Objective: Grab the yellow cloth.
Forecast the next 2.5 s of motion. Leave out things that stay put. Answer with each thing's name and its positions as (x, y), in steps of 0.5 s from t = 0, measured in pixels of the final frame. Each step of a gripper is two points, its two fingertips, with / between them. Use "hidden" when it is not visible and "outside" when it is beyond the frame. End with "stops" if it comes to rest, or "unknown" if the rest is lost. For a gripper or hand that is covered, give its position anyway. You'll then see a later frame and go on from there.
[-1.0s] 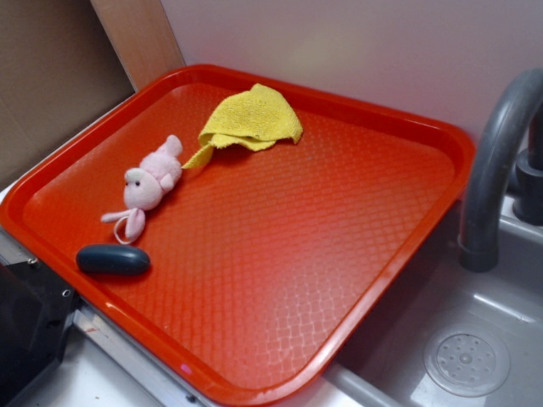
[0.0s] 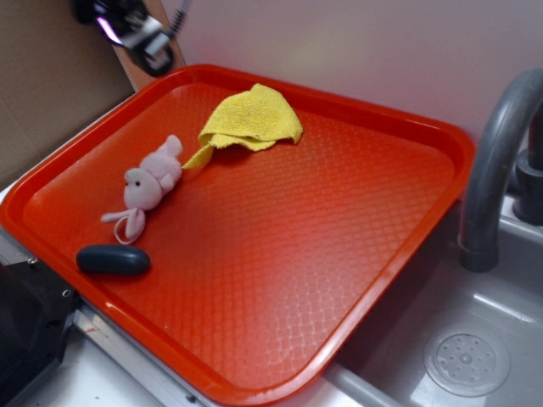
yellow cloth: (249, 121) (249, 121) (249, 121) (247, 120) (237, 115) (227, 110)
black robot gripper: (161, 71)/(84, 19) (212, 120)/(154, 77) (222, 146)/(163, 104) (222, 144)/(167, 105) (223, 133)/(185, 106) (223, 122)/(203, 107)

